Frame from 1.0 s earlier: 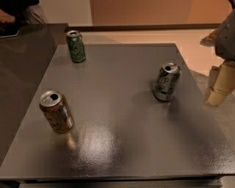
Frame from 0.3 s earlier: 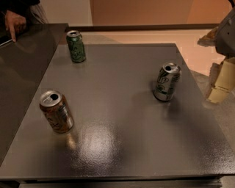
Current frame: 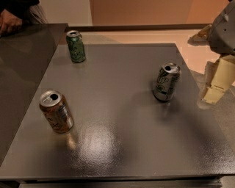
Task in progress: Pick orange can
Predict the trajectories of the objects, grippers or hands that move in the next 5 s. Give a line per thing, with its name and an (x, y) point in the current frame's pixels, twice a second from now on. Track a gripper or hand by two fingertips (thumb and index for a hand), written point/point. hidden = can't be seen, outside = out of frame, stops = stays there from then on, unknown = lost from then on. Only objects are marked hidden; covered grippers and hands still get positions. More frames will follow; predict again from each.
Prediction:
robot gripper: (203, 106)/(189, 41) (172, 116)/(158, 43) (136, 128)/(124, 50) (111, 134)/(101, 58) (94, 137)/(87, 64) (83, 136)/(79, 69) (74, 135)/(72, 71) (66, 137)/(66, 74) (61, 140)/(60, 77) (58, 139)/(56, 80) (55, 130)/(54, 84)
human hand: (0, 28)/(1, 35) (11, 30)/(14, 36) (5, 30)/(6, 36) (0, 30)/(2, 35) (0, 30)/(3, 36) (0, 31)/(3, 36) (1, 30)/(3, 36) (0, 32)/(5, 37) stops

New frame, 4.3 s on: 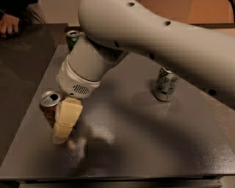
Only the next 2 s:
orange can: (57, 112) (56, 111) (55, 110) (57, 104) (63, 87)
robot gripper: (58, 142)/(57, 79) (56, 133)/(55, 83) (54, 124)/(52, 87) (55, 113)/(53, 84) (63, 96)/(60, 66)

